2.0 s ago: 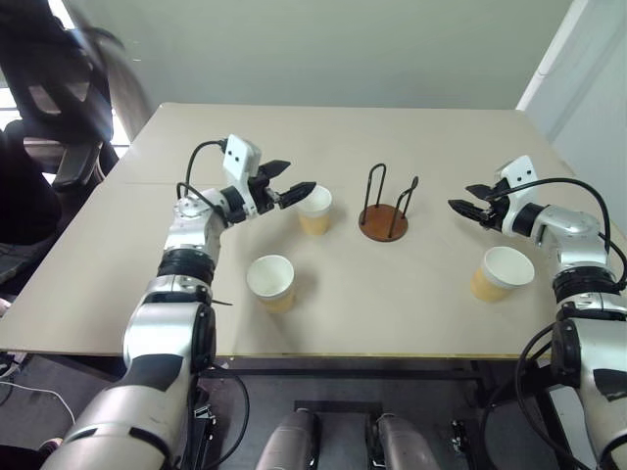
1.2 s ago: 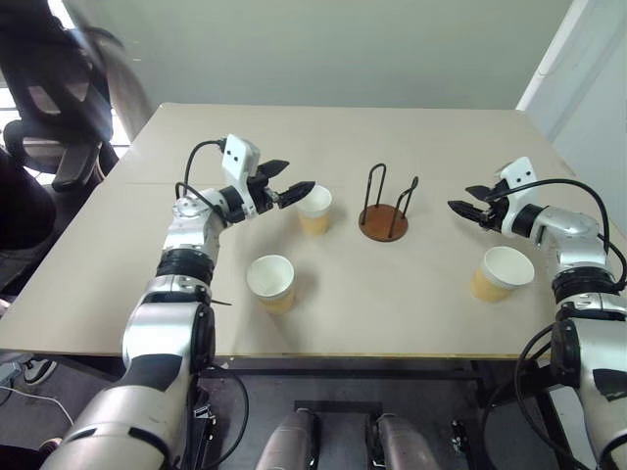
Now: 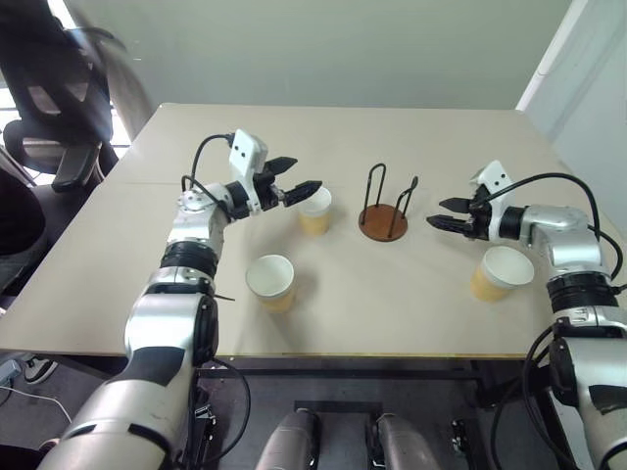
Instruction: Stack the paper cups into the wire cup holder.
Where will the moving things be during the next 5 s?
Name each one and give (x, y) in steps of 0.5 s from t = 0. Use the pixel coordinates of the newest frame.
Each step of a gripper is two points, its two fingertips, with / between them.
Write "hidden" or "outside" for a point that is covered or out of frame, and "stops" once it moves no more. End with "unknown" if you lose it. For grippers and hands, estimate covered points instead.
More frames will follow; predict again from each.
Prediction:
wire cup holder with wooden base: (386, 209) (386, 209) (386, 209) (386, 209) (386, 209) (384, 210) (388, 225) (373, 241) (369, 244) stops
left gripper: (298, 160)/(322, 182) (296, 160)/(321, 182) (294, 159)/(319, 181) (293, 159)/(318, 181) (292, 159)/(318, 181) (291, 159)/(316, 181) (294, 163)/(316, 186) (292, 164)/(313, 189) (293, 167)/(315, 191) stops
right gripper: (438, 203)/(426, 218) (422, 203)/(409, 219) (405, 202)/(394, 219) (398, 203)/(388, 217) (391, 204)/(383, 215) (387, 208)/(383, 211) (393, 222)/(391, 227) (382, 235)/(380, 241) (378, 239)/(376, 244) (377, 238)/(375, 243) (380, 234)/(378, 245)

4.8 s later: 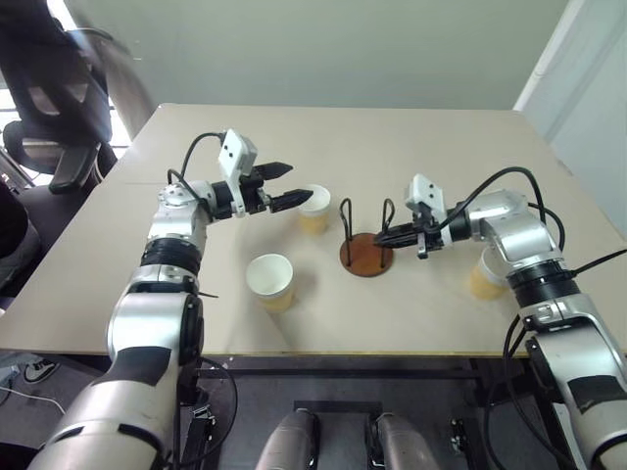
yellow paper cup: (502, 273) (502, 273) (502, 273) (502, 273) (502, 273) (502, 273) (502, 274) (499, 268) (481, 236) (463, 203) (433, 176)
left gripper: (294, 167)/(315, 192) (294, 175)/(311, 201) (294, 182)/(308, 210) (297, 181)/(307, 213) (304, 175)/(309, 210) (309, 178)/(312, 212) (309, 180)/(312, 216) (308, 183)/(312, 220) (310, 190)/(312, 226) (311, 197)/(312, 232) (314, 202)/(314, 237)
right gripper: (375, 237)/(373, 243) (388, 229)/(385, 247) (401, 222)/(396, 251) (419, 212)/(412, 249) (452, 218)/(447, 258) (487, 250)/(489, 295) (490, 262)/(493, 303) (490, 266)/(491, 295) (474, 241)/(474, 263) (459, 216)/(456, 230) (431, 194)/(428, 203)

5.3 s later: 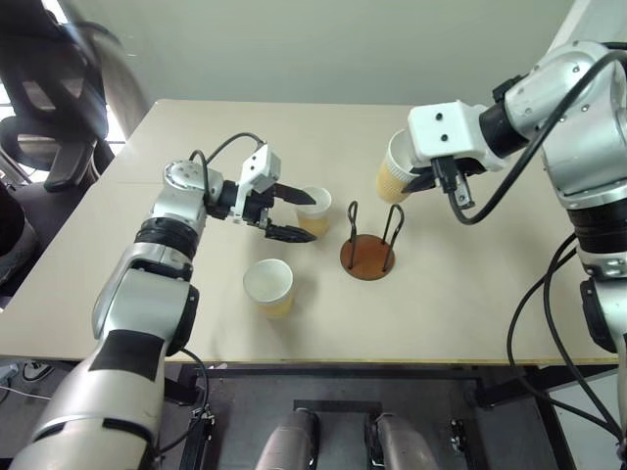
yellow paper cup: (405, 164) (385, 184) (380, 196) (380, 196) (370, 236) stops
left gripper: (316, 203)/(316, 238) (315, 202)/(315, 237) (312, 201)/(312, 236) (312, 201)/(312, 236) (311, 198)/(312, 234) (309, 187)/(312, 223) (294, 190)/(297, 224) (292, 181)/(293, 219) (288, 182)/(282, 222) (296, 180)/(291, 220) (304, 190)/(298, 228)
right gripper: (404, 183)/(401, 192) (386, 201)/(383, 211) (383, 211)/(380, 221) (384, 212)/(381, 222) (373, 202)/(381, 229) (367, 166)/(373, 220) (410, 151)/(399, 197) (418, 155)/(405, 200) (421, 162)/(410, 206) (425, 171)/(416, 214) (429, 171)/(421, 214)

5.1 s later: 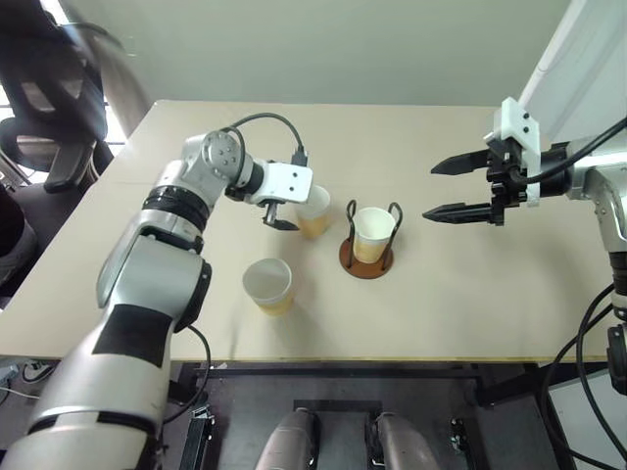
yellow paper cup: (313, 210) (313, 210) (313, 210) (303, 208) (298, 202) (315, 177) (339, 158) (357, 159) (364, 170) (365, 185) (364, 201)
left gripper: (306, 192)/(299, 229) (305, 195)/(297, 232) (306, 198)/(297, 233) (306, 209)/(299, 228) (303, 211)/(298, 221) (316, 190)/(315, 198) (338, 173)/(339, 181) (355, 173)/(357, 181) (362, 184)/(363, 192) (362, 198)/(362, 207) (360, 212)/(359, 220)
right gripper: (430, 171)/(422, 214) (432, 173)/(424, 216) (432, 173)/(424, 217) (430, 174)/(423, 219) (437, 175)/(429, 221) (444, 180)/(438, 224) (448, 192)/(443, 238) (450, 205)/(449, 253) (453, 203)/(452, 253) (455, 195)/(454, 246) (457, 188)/(456, 241)

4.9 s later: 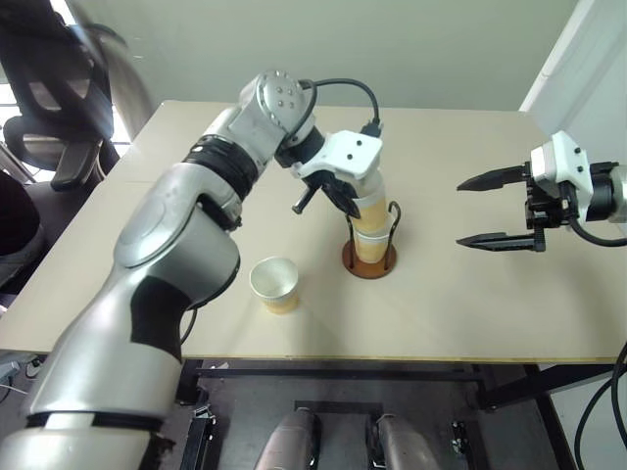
yellow paper cup: (366, 197) (366, 211) (368, 225) (369, 230) stops
left gripper: (362, 210)/(361, 218) (364, 200)/(355, 220) (370, 184)/(351, 220) (343, 191)/(315, 233) (300, 240)/(261, 276) (293, 253)/(252, 286) (287, 266)/(243, 296) (283, 276)/(238, 303) (278, 283)/(235, 308) (275, 296)/(243, 313) (273, 291)/(267, 297)
right gripper: (457, 188)/(456, 241) (459, 190)/(459, 243) (462, 194)/(464, 246) (465, 197)/(468, 249) (466, 198)/(472, 249) (463, 199)/(470, 250) (460, 201)/(467, 251) (455, 203)/(465, 256) (451, 207)/(464, 262) (448, 209)/(461, 263) (445, 219)/(461, 278)

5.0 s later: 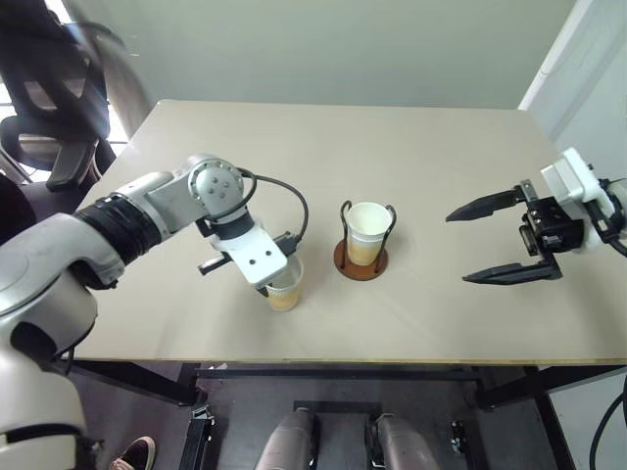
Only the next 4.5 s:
wire cup holder with wooden base: (364, 245) (364, 245) (364, 245) (379, 239) (365, 244) stops
yellow paper cup: (367, 236) (367, 236) (367, 236) (387, 232) (364, 236) stops
yellow paper cup: (369, 230) (369, 230) (369, 230) (392, 227) (365, 230) stops
yellow paper cup: (280, 280) (290, 256) (321, 201) (356, 172) (355, 169) (366, 173) (366, 185) (369, 219) (367, 224) (367, 224)
left gripper: (273, 291)/(267, 297) (284, 269)/(279, 275) (316, 216)/(312, 223) (350, 190)/(346, 198) (349, 187)/(345, 194) (360, 190)/(357, 199) (361, 201)/(357, 210) (366, 208)/(349, 226) (387, 179)/(357, 224) (345, 135)/(352, 175)
right gripper: (445, 219)/(461, 278) (457, 204)/(471, 264) (468, 199)/(480, 256) (475, 198)/(485, 255) (475, 198)/(486, 255) (477, 199)/(488, 255) (475, 201)/(487, 258) (474, 204)/(487, 259) (476, 202)/(486, 256) (471, 175)/(461, 212)

